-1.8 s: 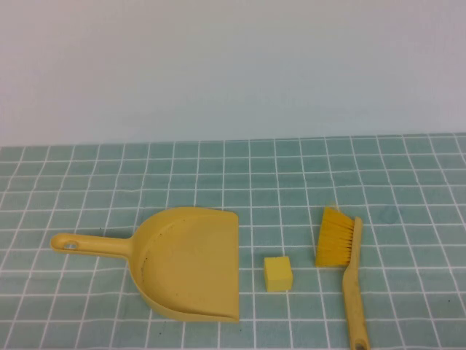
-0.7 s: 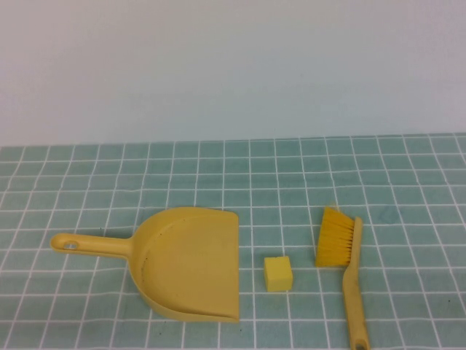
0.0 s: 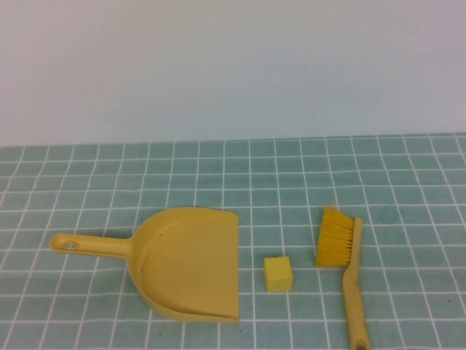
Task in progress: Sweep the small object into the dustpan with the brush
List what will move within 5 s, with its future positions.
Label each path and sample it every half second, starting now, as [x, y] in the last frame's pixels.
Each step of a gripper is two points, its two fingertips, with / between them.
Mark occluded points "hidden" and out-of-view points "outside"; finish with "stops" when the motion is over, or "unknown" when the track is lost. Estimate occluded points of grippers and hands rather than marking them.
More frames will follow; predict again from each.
yellow brush: [344, 268] [344, 268] [344, 268] [344, 268] [344, 268] [344, 268] [341, 270] [334, 265] [230, 222] [143, 215] [95, 234]
robot's left gripper: outside outside outside outside outside outside outside [1, 277]/[1, 277] [65, 274]/[65, 273] [79, 271]/[81, 261] [87, 259]/[96, 248]
robot's right gripper: outside outside outside [398, 324]/[398, 324] [343, 306]/[365, 300] [345, 321]/[370, 314] [344, 321]/[363, 316] [344, 309]/[357, 306] [273, 231]/[287, 227] [182, 289]/[197, 277] [149, 316]/[165, 302]

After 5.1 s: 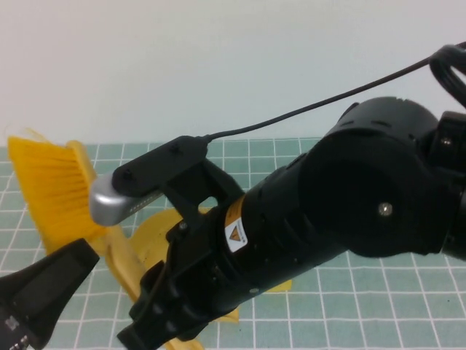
yellow brush: [89, 237] [53, 255] [54, 255] [57, 257] [63, 261] [73, 270] [86, 283] [92, 286] [84, 271] [72, 243] [71, 241]
robot's left gripper: [88, 257]/[98, 246] [118, 253]/[124, 243] [120, 237]/[120, 237] [126, 243]/[126, 243] [138, 254]/[138, 254] [149, 265]/[149, 265] [167, 292]/[167, 292] [169, 299]/[169, 299] [159, 268]/[159, 268] [154, 249]/[154, 249] [152, 246]/[152, 246]
robot's right gripper: [143, 320]/[159, 305] [108, 344]/[125, 326] [110, 337]/[126, 319] [102, 324]/[138, 287] [242, 268]/[256, 253] [225, 312]/[232, 305] [193, 349]/[199, 341] outside outside outside outside

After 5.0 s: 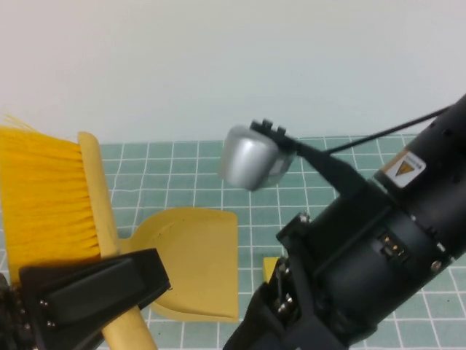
yellow brush: [71, 241] [70, 240] [66, 236] [60, 230] [55, 224] [159, 182] [274, 157] [336, 197] [340, 214] [353, 222] [366, 230]
robot's left gripper: [152, 246]/[152, 246] [149, 238]/[149, 238] [145, 229]/[145, 229] [141, 222]/[141, 221] [149, 235]/[135, 210] [155, 253]/[151, 237] [80, 194]/[80, 194] [64, 222]/[75, 232] [88, 217]/[104, 248] [105, 217]/[115, 250] [120, 238]/[122, 262]
robot's right gripper: outside outside outside outside outside [182, 263]/[189, 261] [292, 226]/[300, 223] [360, 254]/[370, 249] [365, 270]/[376, 264] [366, 270]/[377, 264] [377, 266]/[389, 261]

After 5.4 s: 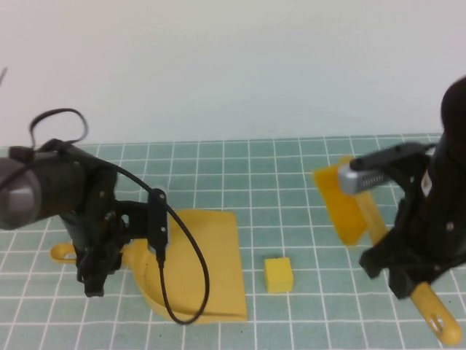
yellow brush: [376, 237] [376, 267] [355, 294] [249, 235] [275, 217] [298, 234] [321, 252] [328, 264] [331, 267] [342, 272] [347, 274]
yellow dustpan: [175, 265] [202, 276] [205, 276] [209, 273] [216, 269] stops
small yellow cube: [278, 275] [281, 276] [282, 276] [226, 290] [232, 284] stops
robot's left gripper: [122, 262]/[122, 262] [145, 260]/[145, 260] [151, 258]/[151, 258] [156, 261]/[156, 261] [140, 225]/[145, 263] [97, 158]/[97, 158] outside outside outside outside outside
robot's right gripper: [399, 289]/[412, 284] [394, 321]/[409, 316] outside/[388, 345] [272, 285]/[284, 278] [294, 266]/[306, 259] [326, 239]/[339, 236] [333, 301]/[345, 298] [337, 316]/[349, 314] [341, 318]/[354, 316] [342, 325]/[370, 320] [384, 245]/[388, 244]

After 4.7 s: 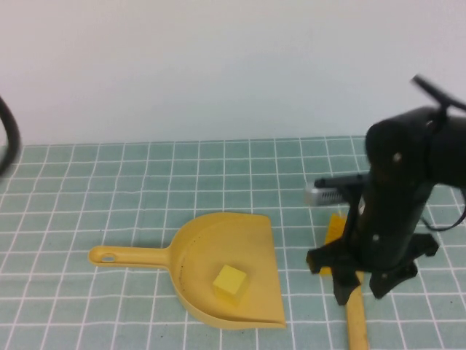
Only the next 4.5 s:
robot's right gripper: [341, 302]/[373, 296] [420, 204]/[421, 204] outside outside outside outside outside outside outside outside

